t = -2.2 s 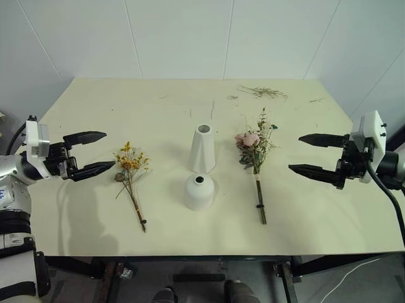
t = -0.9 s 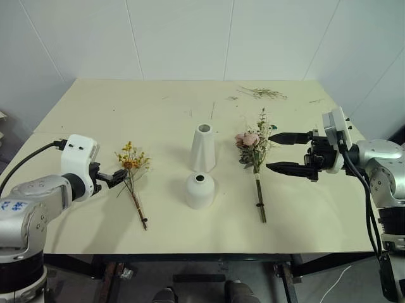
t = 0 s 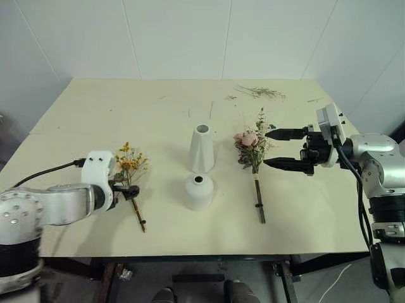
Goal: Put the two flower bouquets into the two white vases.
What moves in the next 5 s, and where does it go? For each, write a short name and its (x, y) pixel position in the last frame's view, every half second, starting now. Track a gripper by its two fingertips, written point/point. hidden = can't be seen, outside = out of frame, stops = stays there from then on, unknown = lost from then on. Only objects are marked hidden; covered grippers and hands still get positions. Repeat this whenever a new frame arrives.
yellow flower bouquet: (132, 177) (135, 176) (134, 160) (127, 123) (119, 85) (162, 26) (207, 54) (220, 80) (229, 96) (234, 109) (236, 121)
left gripper: (133, 189)/(139, 191) (141, 194)/(147, 197) (146, 185)/(151, 187) (137, 157)/(141, 159) (128, 129)/(132, 131) (171, 73)/(176, 75) (207, 112)/(211, 115) (211, 140)/(213, 143) (213, 150)/(215, 154) (213, 156)/(216, 160) (212, 161)/(215, 169)
right gripper: (265, 134)/(263, 161) (262, 135)/(261, 162) (261, 136)/(261, 162) (264, 137)/(263, 163) (266, 138)/(265, 165) (278, 142)/(271, 170) (287, 147)/(276, 175) (289, 151)/(276, 177) stops

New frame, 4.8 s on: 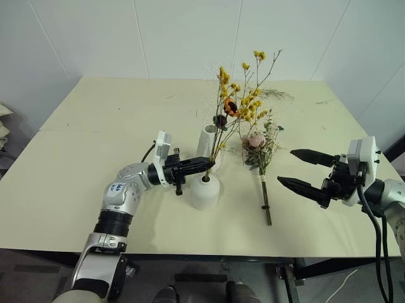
yellow flower bouquet: (237, 116) (235, 129) (223, 125) (225, 125) (225, 125) (223, 125) (219, 125) (217, 125) (214, 125) (204, 128) (192, 133)
pink rose bouquet: (261, 159) (261, 159) (261, 159) (261, 159) (262, 159) (263, 159) (269, 140) (274, 85) (256, 33) (224, 30) (207, 37)
left gripper: (213, 159)/(215, 163) (211, 163)/(215, 177) (198, 157)/(200, 179) (173, 162)/(171, 187) (146, 151)/(143, 178) (134, 143)/(132, 171) (129, 134)/(128, 162) (128, 124)/(132, 150) (128, 123)/(135, 146) stops
right gripper: (290, 151)/(277, 178) (290, 151)/(277, 178) (285, 157)/(273, 184) (276, 166)/(263, 189) (269, 176)/(254, 193) (267, 171)/(261, 187) (273, 164)/(271, 170) (275, 121)/(272, 125) (251, 76)/(247, 78) (217, 72)/(213, 74) (200, 81)/(196, 84)

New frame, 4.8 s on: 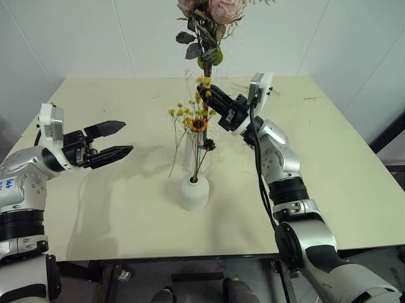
pink rose bouquet: (208, 41) (204, 31) (202, 28) (202, 31) (201, 39) (194, 55) (192, 62) (192, 64) (189, 63) stops
right gripper: (201, 85)/(197, 88) (198, 75)/(194, 78) (195, 72)/(192, 75) (194, 73)/(191, 77) (193, 80)/(189, 83) (188, 95)/(185, 98) (195, 92)/(184, 105) (202, 89)/(186, 108) (207, 94)/(191, 112) (207, 94)/(191, 109) (202, 92)/(185, 104)

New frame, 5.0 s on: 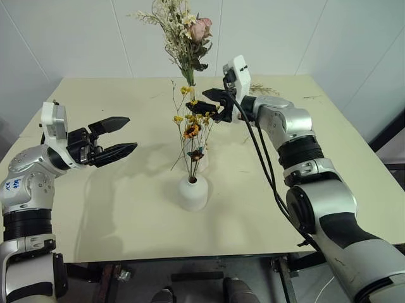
yellow flower bouquet: (192, 135) (191, 135) (190, 135) (190, 135) (190, 135) (191, 136) (194, 137) (198, 138) (202, 139) stops
pink rose bouquet: (187, 62) (186, 59) (185, 56) (185, 54) (189, 61) (192, 67) (191, 73) (190, 81) (188, 88) (190, 88) (192, 88)
left gripper: (130, 119)/(138, 144) (129, 118)/(137, 144) (129, 118)/(137, 143) (128, 118)/(136, 143) (129, 117)/(138, 142) (129, 117)/(138, 142) (130, 117)/(138, 141) (131, 115)/(139, 140) (132, 114)/(139, 138) (139, 116)/(145, 140) (143, 118)/(149, 141)
right gripper: (202, 92)/(185, 104) (198, 93)/(186, 102) (194, 94)/(187, 99) (192, 94)/(188, 98) (194, 102)/(191, 105) (195, 107)/(191, 110) (201, 108)/(195, 115) (210, 109)/(201, 122) (220, 109)/(207, 129) (244, 110)/(230, 130) (278, 116)/(263, 138)

